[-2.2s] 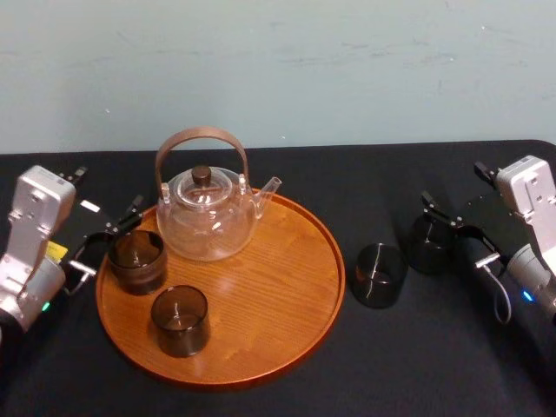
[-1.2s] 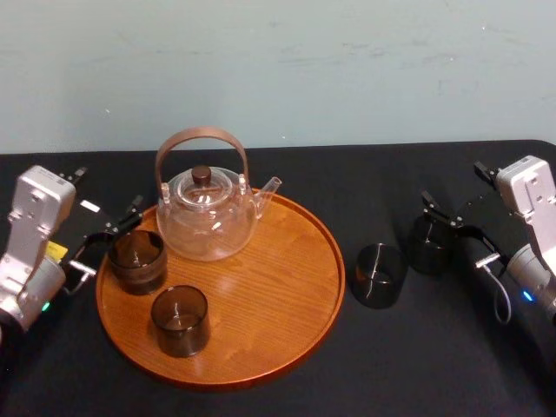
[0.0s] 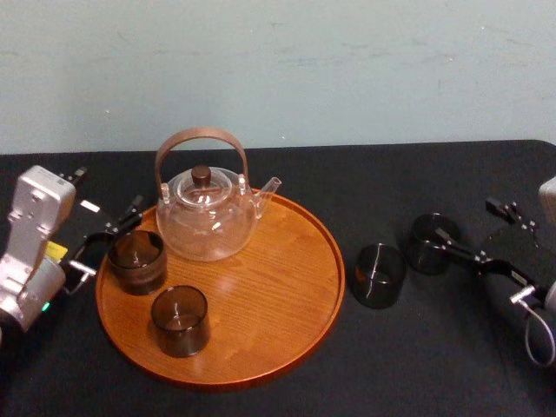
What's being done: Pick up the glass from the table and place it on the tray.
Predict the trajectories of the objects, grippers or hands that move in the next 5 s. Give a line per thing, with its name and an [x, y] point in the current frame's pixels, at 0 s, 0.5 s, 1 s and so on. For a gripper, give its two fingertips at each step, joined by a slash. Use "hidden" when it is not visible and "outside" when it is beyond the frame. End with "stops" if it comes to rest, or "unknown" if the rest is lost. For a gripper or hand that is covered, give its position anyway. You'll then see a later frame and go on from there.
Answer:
robot's right gripper: [441, 228]/[488, 201] [441, 259]/[486, 231] [439, 262]/[483, 237] [431, 256]/[475, 234] [425, 247]/[468, 227] [417, 241]/[460, 221] [413, 238]/[455, 219] [412, 238]/[454, 219] [414, 237]/[452, 219] [414, 236]/[452, 219] [418, 231]/[456, 214]

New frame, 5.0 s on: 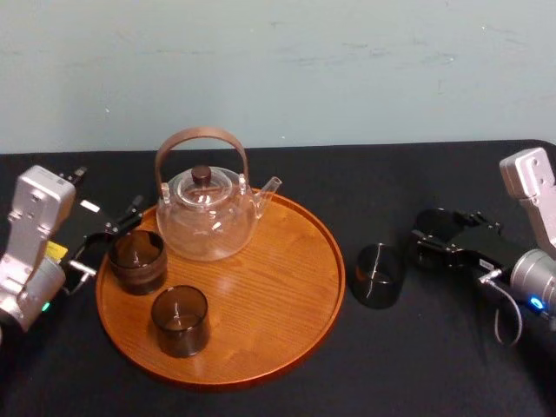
smoked glass cup: [436, 239] [453, 229] [467, 235] [457, 270] [428, 296] [413, 304] [390, 309] [361, 308] [332, 302] [304, 296] [276, 291]
robot's right gripper: [418, 231]/[456, 214] [436, 213]/[477, 195] [449, 233]/[489, 209] [435, 284]/[469, 251] [412, 298]/[443, 261] [395, 310]/[424, 270] [371, 318]/[398, 275] [342, 318]/[368, 272] [314, 309]/[339, 263] [284, 300]/[309, 253] [258, 302]/[282, 253]

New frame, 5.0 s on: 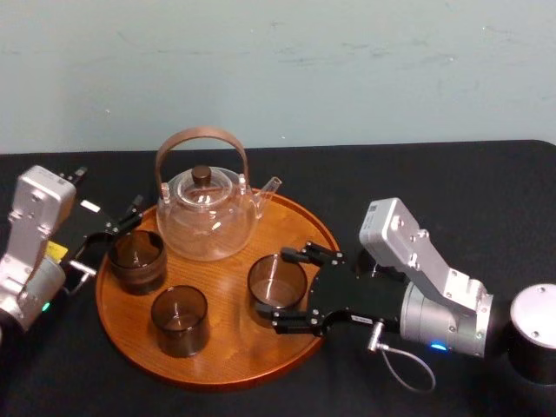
smoked glass cup: [276, 291] [273, 299] [273, 303] [274, 306] stops
robot's right gripper: [258, 302]/[282, 253] [255, 310]/[278, 263] [255, 312]/[278, 269] [256, 313]/[279, 271] [257, 315]/[281, 273] [258, 315]/[282, 274] [258, 316]/[282, 273] [258, 318]/[283, 272] [259, 318]/[284, 272] [279, 315]/[305, 270] [312, 316]/[337, 269]

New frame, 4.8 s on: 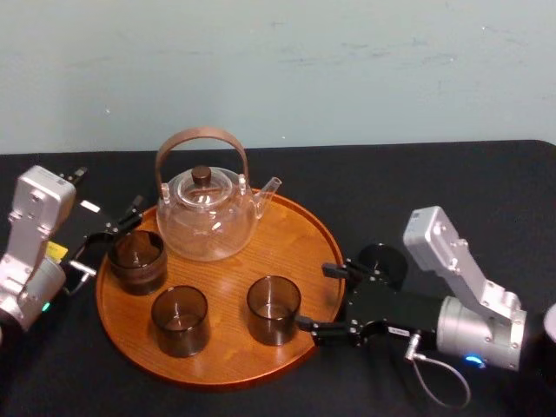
robot's right gripper: [296, 315]/[322, 269] [345, 296]/[374, 252] [378, 259]/[412, 220] [378, 259]/[412, 220] [385, 263]/[420, 226] [395, 279]/[429, 245] [397, 291]/[430, 257] [396, 285]/[430, 254] [388, 281]/[422, 251] [377, 279]/[410, 249] [369, 278]/[401, 248]

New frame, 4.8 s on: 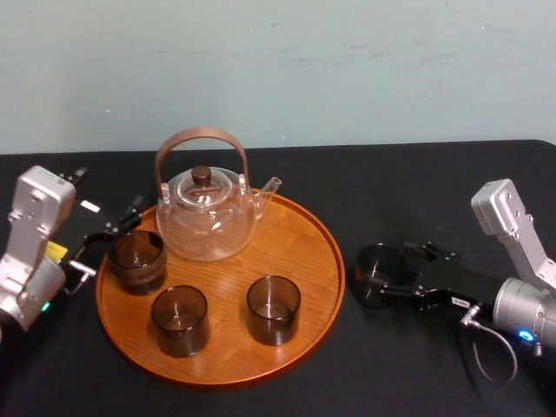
smoked glass cup: [379, 275] [379, 275] [379, 275] [379, 275] [381, 274] [381, 273] [394, 260] [384, 236] [370, 215] [340, 213] [323, 220]
robot's right gripper: [372, 278]/[405, 248] [364, 276]/[396, 246] [360, 277]/[392, 247] [360, 279]/[392, 249] [361, 277]/[391, 250] [361, 276]/[391, 249] [375, 262]/[406, 236] [383, 232]/[415, 205] [349, 218]/[381, 190] [319, 216]/[350, 187] [300, 223]/[329, 194]

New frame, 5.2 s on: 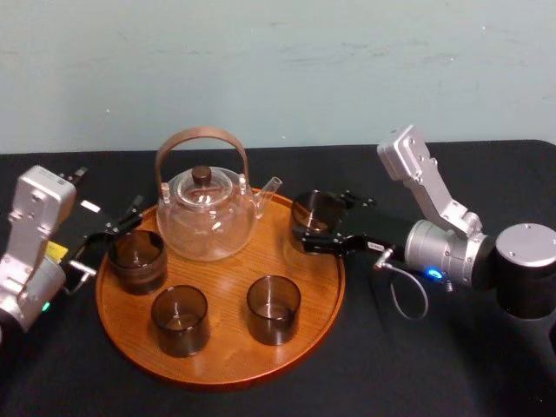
smoked glass cup: [315, 222] [307, 232] [303, 239] [302, 243] stops
robot's right gripper: [295, 226]/[324, 198] [286, 236]/[315, 208] [284, 243]/[312, 215] [284, 247]/[311, 219] [284, 248]/[312, 220] [283, 249]/[314, 219] [287, 249]/[317, 219] [313, 247]/[344, 216] [358, 235]/[392, 204] [406, 198]/[451, 177] [416, 188]/[464, 173]

